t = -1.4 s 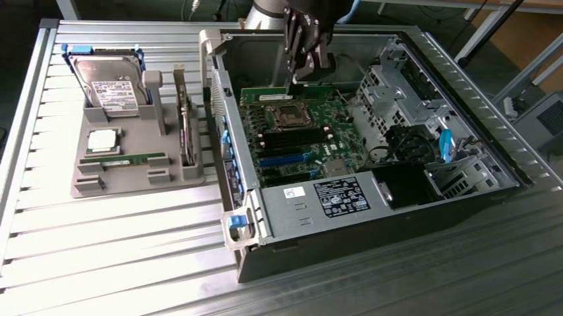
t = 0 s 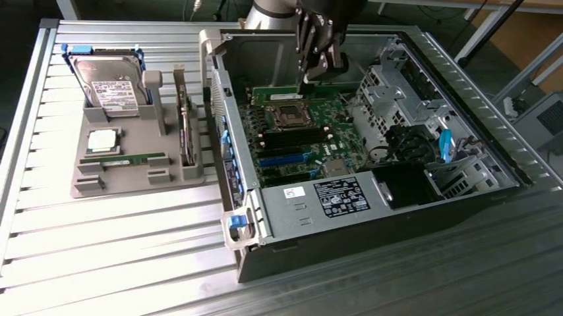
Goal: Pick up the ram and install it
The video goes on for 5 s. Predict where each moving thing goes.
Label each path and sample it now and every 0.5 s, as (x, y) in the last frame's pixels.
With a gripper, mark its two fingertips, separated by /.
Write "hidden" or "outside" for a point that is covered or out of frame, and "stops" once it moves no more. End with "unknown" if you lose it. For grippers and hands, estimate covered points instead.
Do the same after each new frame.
green RAM stick: (296, 93) (303, 93) (311, 93) (318, 92) (326, 92) (332, 92) (338, 92) (339, 89) (337, 84) (334, 78) (336, 76)
robot gripper: (305, 94)/(305, 90) (313, 94)/(313, 90) (320, 93)/(320, 90) (327, 93)/(327, 90) (335, 93)/(335, 90) (341, 93)/(341, 89) (348, 92)/(348, 89) (348, 89)/(348, 86) (345, 84)/(345, 81) (343, 77)/(343, 74) (344, 75)/(344, 72)

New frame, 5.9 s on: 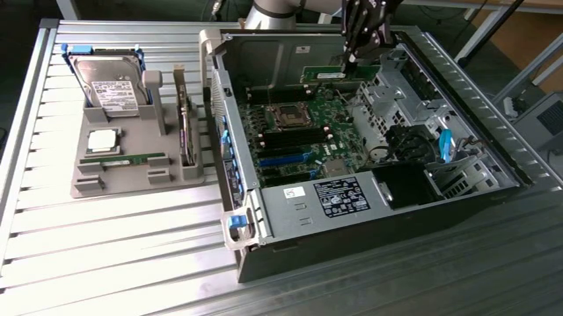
green RAM stick: (340, 74) (340, 75) (338, 77) (338, 78) (337, 79) (337, 80) (336, 81) stops
robot gripper: (349, 73)/(349, 70) (348, 75)/(348, 72) (347, 76)/(347, 74) (347, 77)/(347, 75) (346, 79)/(346, 76) (346, 80)/(346, 77) (345, 81)/(345, 79) stops

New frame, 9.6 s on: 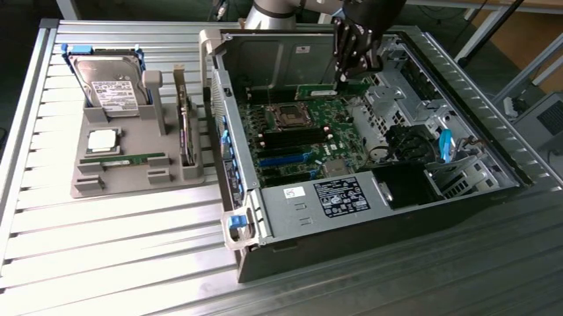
green RAM stick: (332, 91) (331, 93) (330, 95) (330, 97) (329, 98) (329, 99) stops
robot gripper: (340, 90)/(340, 88) (339, 93)/(339, 90) (338, 95)/(338, 93) (338, 97)/(338, 94) (337, 98)/(337, 95) (337, 99)/(337, 96) stops

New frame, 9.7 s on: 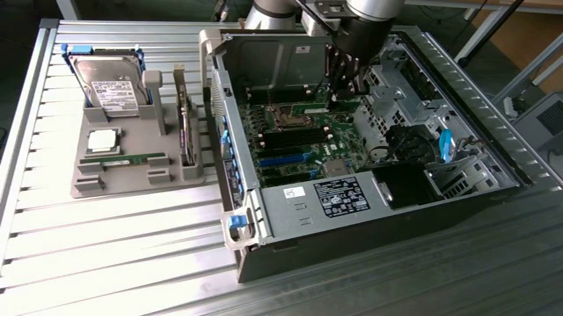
green RAM stick: (325, 109) (324, 110) (323, 112) (323, 113) (322, 115) (321, 116) (321, 117) stops
robot gripper: (333, 109)/(333, 106) (332, 110)/(332, 108) (331, 112)/(331, 109) (330, 113)/(330, 111) (329, 115)/(329, 112) (329, 116)/(329, 113) (328, 117)/(328, 115) stops

